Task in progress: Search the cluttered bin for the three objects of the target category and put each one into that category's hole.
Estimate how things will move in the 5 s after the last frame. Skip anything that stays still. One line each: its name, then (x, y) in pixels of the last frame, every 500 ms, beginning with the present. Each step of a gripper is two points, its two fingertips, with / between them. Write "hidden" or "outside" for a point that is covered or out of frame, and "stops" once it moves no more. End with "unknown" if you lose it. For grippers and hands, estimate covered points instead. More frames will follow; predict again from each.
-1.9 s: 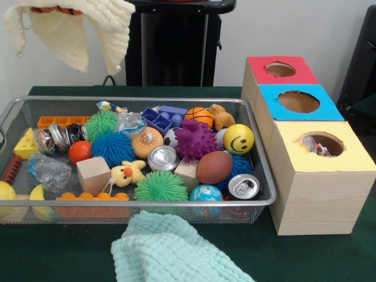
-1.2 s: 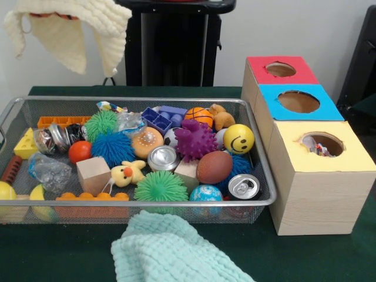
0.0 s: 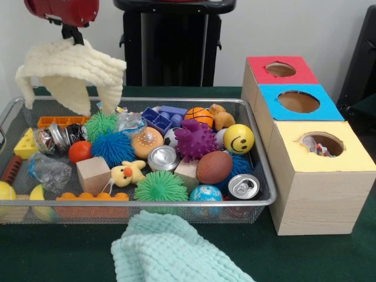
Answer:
cream cloth: (72, 75) (73, 79) (65, 85) (52, 89) (33, 102) (13, 120) (1, 137) (0, 153) (0, 155) (9, 133) (23, 117)
gripper: (78, 66)/(77, 66) (81, 73)/(81, 73) (75, 77)/(74, 77) (60, 82)/(59, 82) (43, 87)/(42, 87) (13, 112)/(13, 112) outside outside outside outside (17, 106)/(17, 106)

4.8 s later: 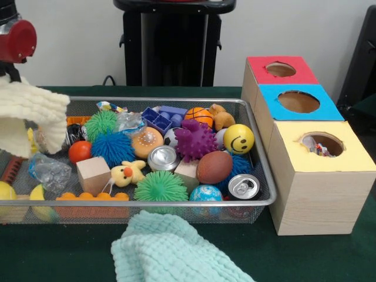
cream cloth: (18, 115) (34, 123) (58, 179) stops
gripper: (14, 108)/(14, 108) (34, 103)/(33, 103) (54, 101)/(31, 98) (65, 97)/(42, 94) (69, 91)/(48, 88) (83, 93)/(63, 89) (106, 95)/(86, 91) (141, 97)/(120, 94) (147, 106)/(127, 103) (130, 117)/(111, 114) (109, 115)/(91, 111)

